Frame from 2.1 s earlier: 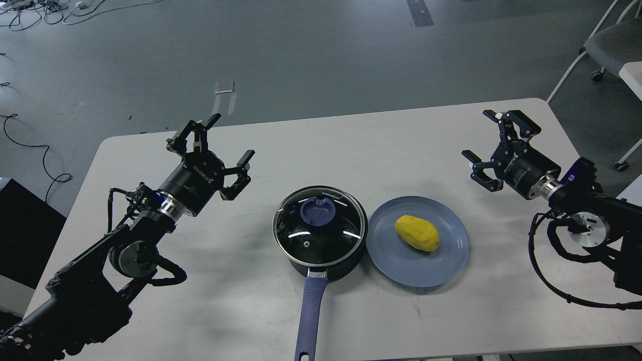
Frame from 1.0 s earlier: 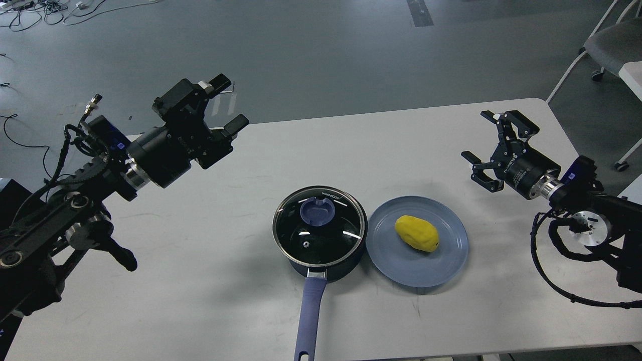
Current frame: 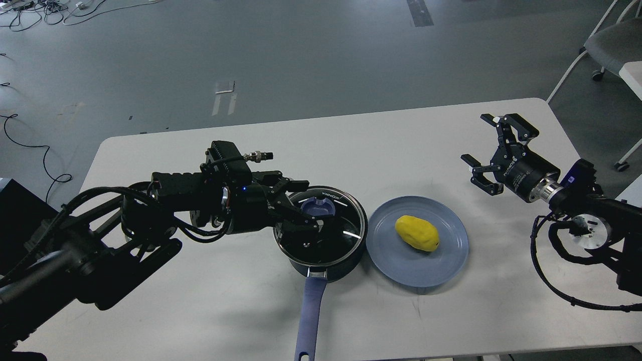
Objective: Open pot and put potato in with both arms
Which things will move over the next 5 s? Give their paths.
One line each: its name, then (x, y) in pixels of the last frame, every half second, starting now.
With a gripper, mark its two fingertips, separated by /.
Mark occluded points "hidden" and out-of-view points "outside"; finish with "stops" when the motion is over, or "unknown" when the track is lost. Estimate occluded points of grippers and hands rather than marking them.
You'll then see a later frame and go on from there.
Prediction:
glass lid with blue knob: (320, 226) (320, 226) (318, 224) (279, 206) (201, 213) (191, 237) (194, 245) stops
robot's left gripper: (335, 224)/(313, 192) (339, 233)/(318, 202) (333, 226)/(325, 215) (272, 178)/(262, 167) (211, 213)/(200, 203) (201, 231)/(189, 223) (206, 245)/(186, 235) (209, 249)/(181, 235) (195, 133)/(176, 144) (128, 22)/(160, 68) outside/(163, 44)
robot's right gripper: (481, 116)/(462, 154) (481, 116)/(462, 154) (483, 116)/(463, 154) (482, 114)/(462, 152) (481, 113)/(462, 151) (483, 114)/(463, 151) (483, 116)/(463, 153) (483, 117)/(463, 154) (491, 104)/(471, 143) (439, 86)/(457, 108) (401, 198)/(422, 171)

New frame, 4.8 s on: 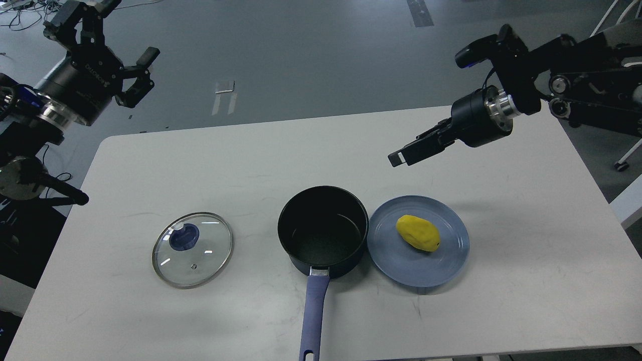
yellow potato: (417, 233) (417, 233) (417, 233) (416, 233) (406, 187) (345, 204) (330, 219) (337, 218) (334, 217) (328, 231) (325, 240)
robot's left gripper: outside/(156, 44) outside/(165, 46) outside/(167, 45) outside/(166, 44) outside/(165, 43) outside/(167, 43) outside/(169, 43) outside/(168, 44) outside/(167, 43) outside/(166, 43) outside/(171, 47)
robot's right gripper: (392, 167)/(419, 149) (427, 234)/(442, 200) (420, 250)/(434, 218) (418, 248)/(424, 233) (411, 204)/(417, 191) (339, 210)/(346, 197) (331, 237)/(338, 223) (340, 231)/(348, 216) (330, 234)/(340, 219) (326, 238)/(346, 210) (317, 164)/(347, 154)

